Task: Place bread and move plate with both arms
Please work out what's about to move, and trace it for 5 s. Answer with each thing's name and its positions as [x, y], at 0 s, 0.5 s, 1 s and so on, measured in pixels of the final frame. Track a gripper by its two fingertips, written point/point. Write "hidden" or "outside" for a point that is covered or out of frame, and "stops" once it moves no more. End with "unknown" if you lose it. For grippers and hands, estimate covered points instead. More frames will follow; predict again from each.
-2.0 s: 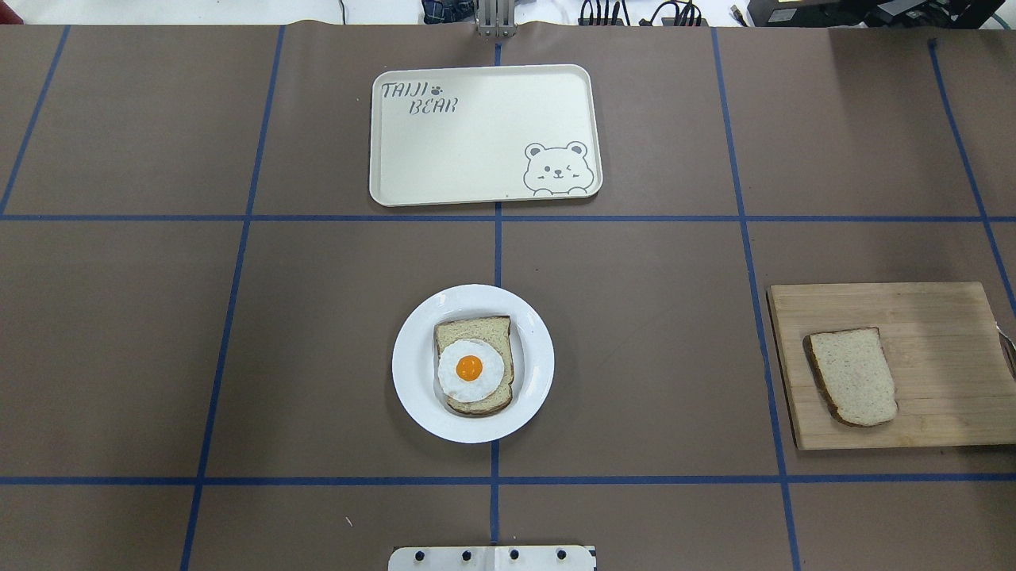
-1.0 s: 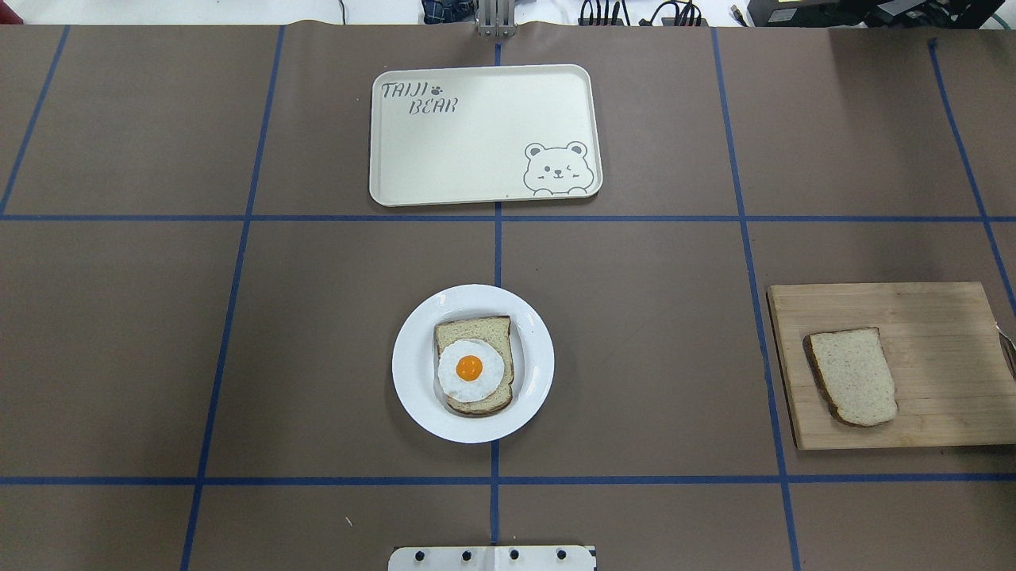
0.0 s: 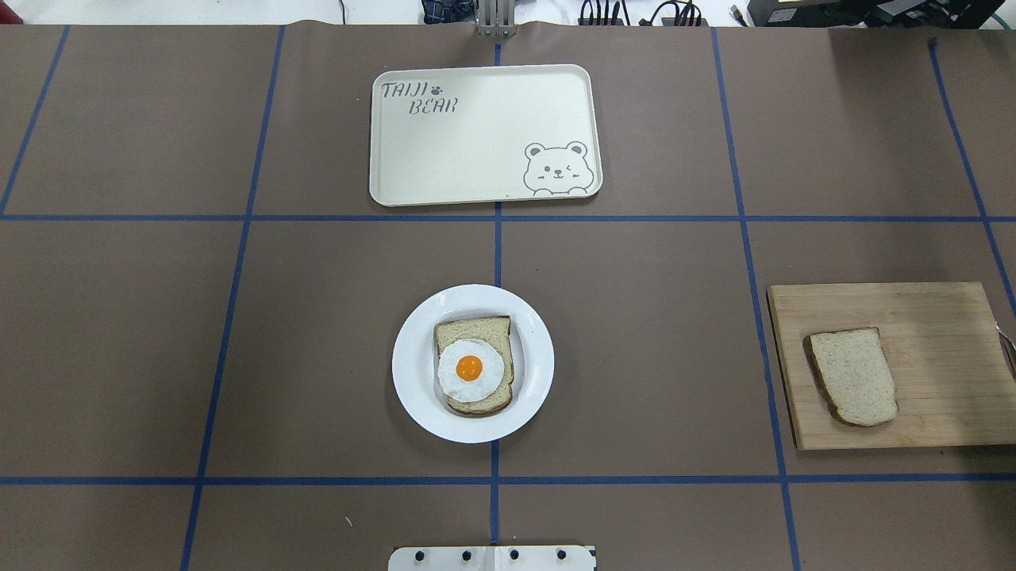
plain bread slice: [853, 376] [853, 376] [853, 376] [853, 376] [853, 376] [853, 376] [849, 379] [854, 376] [876, 362] [787, 319] [675, 285]
robot's right gripper: outside [997, 274]/outside [899, 315]/[946, 317] [869, 336]/[909, 337] [861, 343]/[893, 342] [856, 346]/[881, 345] [862, 349]/[867, 349] [868, 349]/[870, 349] [897, 329]/[899, 329] [865, 276]/[866, 276] [703, 251]/[704, 251]

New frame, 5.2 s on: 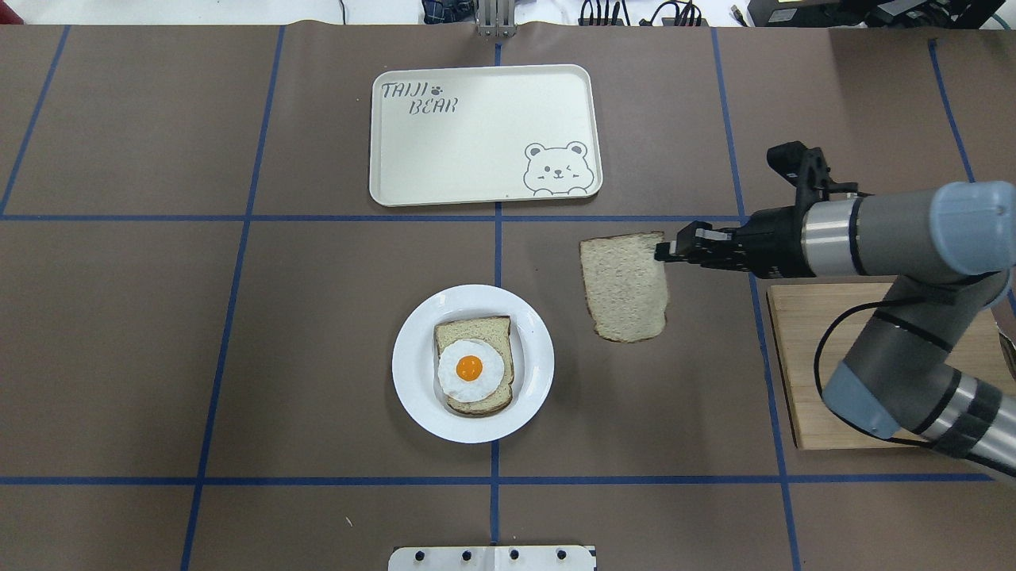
plain bread slice: [624, 287] [519, 319] [465, 370] [471, 368] [475, 357] stops
robot's left gripper: outside outside outside outside outside outside outside outside [46, 227]/[81, 222] [130, 265]/[161, 248] [258, 326]/[289, 313]
robot's right gripper: [658, 253]/[659, 253] [543, 287]/[545, 287] [494, 341]/[495, 341] [501, 337]/[503, 337] [498, 319]/[510, 320] [494, 276]/[547, 284] [607, 162]/[667, 180] [790, 134]/[855, 129] [996, 181]/outside outside outside

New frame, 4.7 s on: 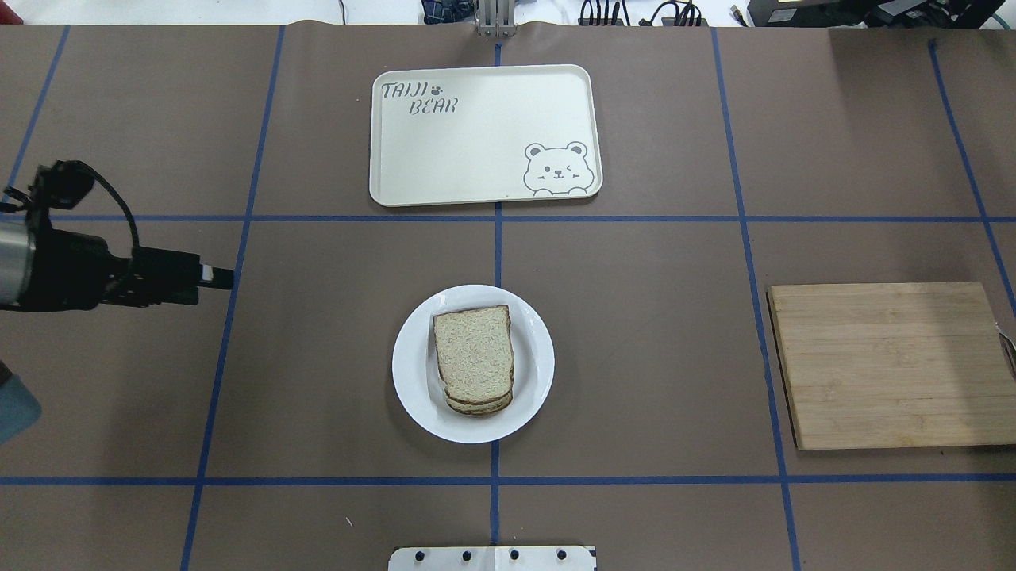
plain bread slice: [475, 355] [475, 355] [475, 355] [475, 355] [475, 355] [475, 355] [483, 354] [496, 356] [515, 324] [522, 254] [501, 143]
round white plate: [473, 363] [473, 363] [473, 363] [473, 363] [473, 363] [473, 363] [483, 362] [494, 365] [515, 336] [525, 269] [507, 159]
bread slice with fried egg: [475, 365] [475, 365] [475, 365] [475, 365] [475, 365] [475, 365] [484, 363] [495, 367] [516, 338] [527, 270] [508, 161]
robot's left gripper: [199, 295]/[230, 280] [304, 342]/[332, 327] [366, 353]/[393, 339] [386, 360]/[403, 352] [395, 371]/[411, 365] [410, 382]/[425, 376] [422, 385]/[431, 381] [434, 382]/[436, 381] [452, 376]/[453, 374] [469, 309]/[470, 307] [468, 197]/[468, 195]

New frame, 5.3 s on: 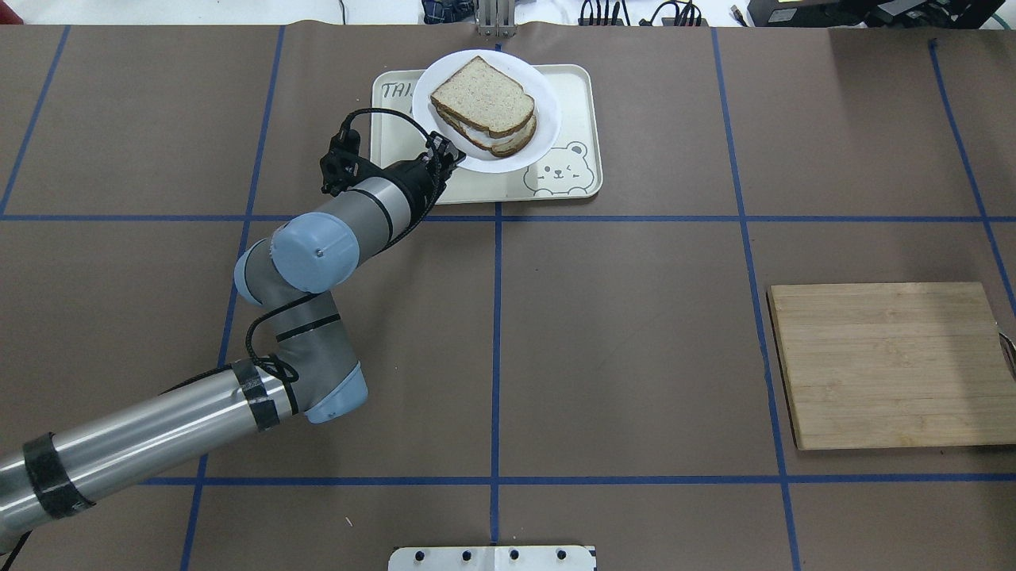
robot's left gripper: [458, 160]/[459, 157] [457, 155]/[458, 153] [453, 165]/[463, 142] [440, 189]/[467, 147] [414, 219]/[460, 191] [314, 238]/[376, 242] [135, 183]/[199, 212] outside outside outside outside

